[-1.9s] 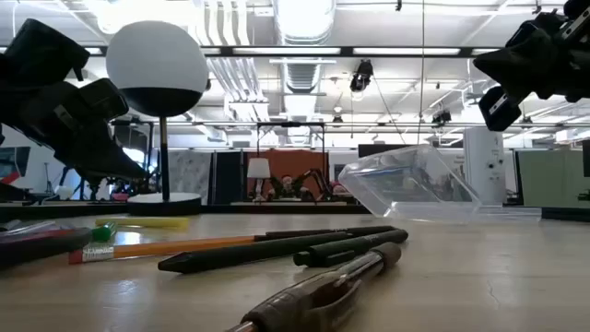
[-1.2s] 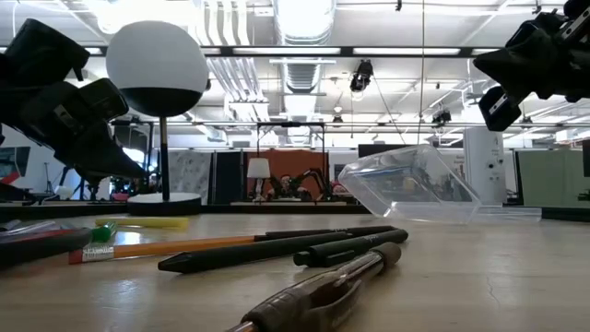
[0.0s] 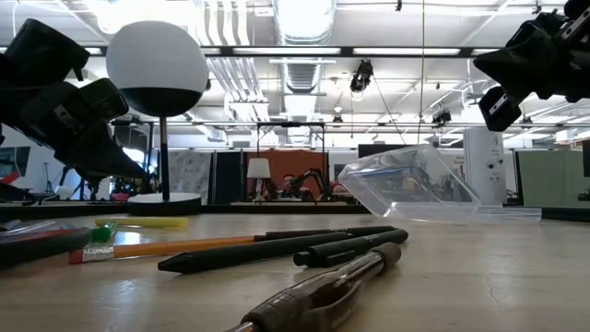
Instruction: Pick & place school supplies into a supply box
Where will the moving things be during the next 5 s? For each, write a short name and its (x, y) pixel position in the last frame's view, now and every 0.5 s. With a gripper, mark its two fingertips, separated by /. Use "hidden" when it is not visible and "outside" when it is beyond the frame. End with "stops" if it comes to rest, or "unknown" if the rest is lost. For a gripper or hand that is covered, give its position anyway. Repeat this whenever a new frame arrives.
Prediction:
robot's left gripper: (140, 179)/(140, 179) (140, 179)/(140, 179) (140, 180)/(140, 180) (151, 182)/(151, 182) (173, 141)/(173, 141) (176, 137)/(176, 137) (187, 100)/(192, 85) (117, 93)/(94, 78) (49, 140)/outside (89, 163)/(32, 172) (22, 218)/outside
robot's right gripper: (476, 61)/(476, 61) (476, 61)/(476, 61) (451, 87)/(451, 87) (442, 64)/(442, 65) (440, 55)/(440, 55) (427, 55)/(427, 55) (398, 85)/(398, 85) (403, 97)/(412, 111) (423, 96)/(430, 114) (438, 107)/(441, 122) (439, 107)/(440, 122)

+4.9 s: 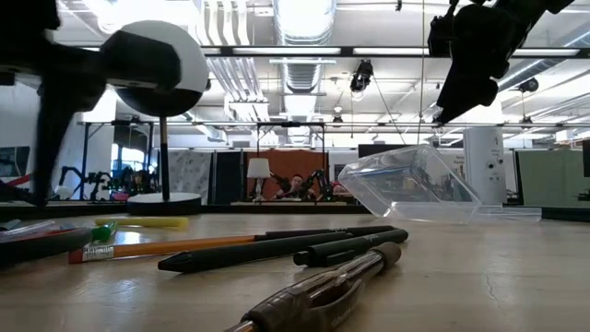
clear plastic supply box: (431, 188) (431, 188) (431, 188) (431, 188) (431, 188) (431, 188) (431, 188) (431, 188) (419, 189) (410, 188) (412, 188)
red and gray scissors: (35, 245) (43, 245) (51, 245) (78, 218) (135, 154) (191, 89) (280, 93) (375, 114) (387, 150) (391, 160) (417, 144)
green pen: (96, 231) (104, 230) (113, 229) (120, 228) (125, 227) (131, 227) stops
orange pencil: (189, 246) (198, 245) (207, 244) (215, 242) (221, 238) (227, 234) stops
robot's left gripper: (27, 209)/outside (46, 234)/outside (70, 216)/(13, 228) (91, 247)/(38, 259) (89, 239)/(65, 243) (209, 86)/(197, 87) (337, 47)/(335, 49) (405, 101)/(405, 104) (395, 175)/(392, 179) (416, 140)/(412, 144) (439, 136)/(436, 141)
robot's right gripper: (439, 107)/(440, 122) (438, 108)/(440, 122) (438, 108)/(440, 122) (441, 110)/(443, 123) (449, 110)/(451, 123) (434, 61)/(437, 73) (451, 61)/(455, 73) (462, 44)/(471, 58) (466, 56)/(476, 69) (466, 66)/(477, 78) (466, 66)/(477, 79)

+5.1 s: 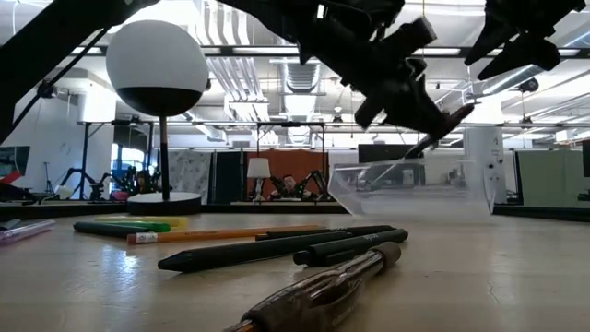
clear plastic supply box: (412, 189) (385, 193) (343, 194) (336, 194) stops
red and gray scissors: (422, 145) (391, 184) (343, 205) (325, 213) (318, 216) stops
yellow highlighter: (142, 222) (142, 222) (142, 222) (142, 222) (142, 222) (142, 222) (172, 208) (236, 178) (300, 148) (338, 200) (343, 210)
robot's left gripper: (447, 128)/(445, 131) (417, 177)/(416, 181) (379, 199)/(376, 202) (355, 196)/(348, 203) (299, 124)/(293, 125) (199, 177)/(185, 176) (154, 229)/(140, 236) (166, 222)/(165, 223) (311, 150)/(309, 151) (337, 178)/(329, 181) (271, 147)/(254, 146)
robot's right gripper: (466, 66)/(477, 79) (465, 65)/(477, 79) (466, 67)/(477, 80) (466, 68)/(477, 80) (464, 80)/(475, 89) (462, 102)/(471, 108) (449, 99)/(459, 107) (438, 96)/(450, 104) (437, 95)/(450, 104) (439, 95)/(450, 105) (440, 99)/(449, 108)

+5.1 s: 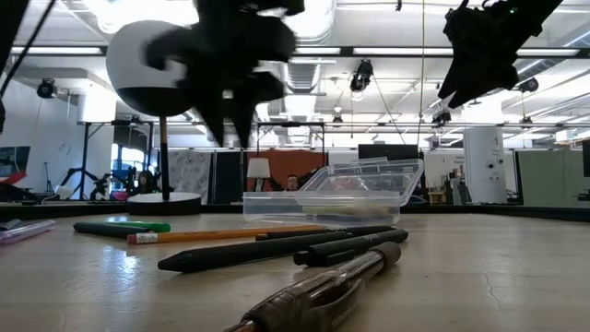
green pen: (132, 227) (132, 227) (120, 221) (127, 216) (226, 178) (282, 197) (289, 204) (290, 207) (292, 215) stops
black pen: (112, 231) (112, 231) (96, 232) (72, 234) stops
robot's left gripper: (240, 150)/(220, 149) (160, 200)/(141, 202) (133, 235)/(114, 240) (121, 242)/(118, 243) (255, 154)/(255, 155) (313, 144)/(313, 144) (324, 154)/(324, 154) (276, 195)/(276, 195) (283, 177)/(273, 182) (272, 132)/(265, 132) (176, 116)/(166, 108)
robot's right gripper: (440, 99)/(448, 107) (440, 101)/(449, 108) (440, 101)/(449, 109) (441, 104)/(451, 111) (440, 103)/(450, 111) (441, 103)/(451, 111) (446, 106)/(455, 114) (447, 107)/(456, 115) (446, 108)/(455, 115) (440, 104)/(434, 119) (428, 101)/(414, 130)

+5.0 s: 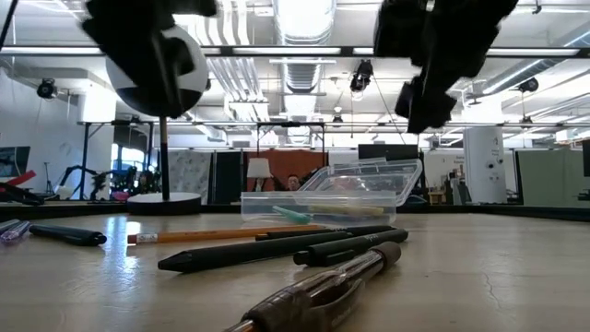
black pen with clip: (352, 247) (352, 247) (352, 247) (350, 247) (408, 234) (334, 131) (303, 189) (291, 212) stops
matte black pen: (258, 252) (258, 252) (258, 252) (258, 252) (244, 238) stops
robot's left gripper: (176, 116)/(166, 108) (123, 131)/(110, 123) (117, 133)/(103, 126) (97, 148)/(82, 147) (97, 148)/(82, 147) (107, 147)/(94, 147) (105, 150)/(92, 151) (38, 154)/outside (96, 187)/(61, 190) (96, 221)/(61, 227) (62, 252)/(45, 255)
robot's right gripper: (428, 101)/(414, 130) (458, 166)/(414, 175) (408, 249)/(368, 240) (404, 265)/(392, 262) (452, 224)/(452, 224) (346, 135)/(346, 135) (317, 156)/(332, 167) (390, 104)/(395, 120) (423, 103)/(426, 119) (427, 109)/(430, 124) (451, 115)/(450, 128)

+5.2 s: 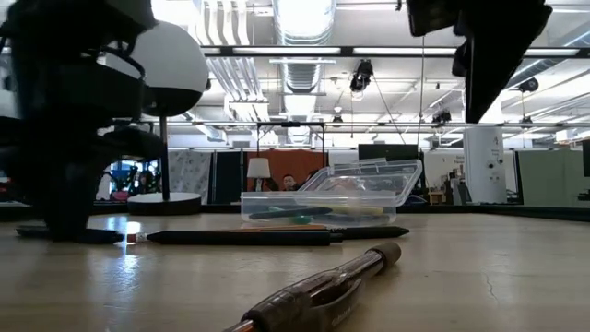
black pen: (70, 234) (245, 155) (321, 178) (323, 210) stops
purple translucent pen: hidden hidden hidden hidden hidden hidden hidden hidden (264, 125) (281, 147) (310, 186)
orange pencil: (229, 233) (249, 231) stops
robot's left gripper: (80, 239)/(76, 239) (271, 129)/(270, 129) (317, 182)/(315, 182) (295, 145)/(286, 146) (111, 118)/(79, 113) outside outside outside (220, 154)/(217, 154) (331, 138)/(329, 138) (338, 161)/(329, 164)
robot's right gripper: (476, 110)/(472, 121) (473, 33)/(476, 44) (510, 69)/(511, 78) (516, 86)/(515, 92) (448, 82)/(448, 89) (439, 84)/(441, 92) (441, 89)/(443, 96) (443, 91)/(444, 98) (465, 86)/(466, 94) (501, 78)/(503, 88) (543, 87)/(544, 98)

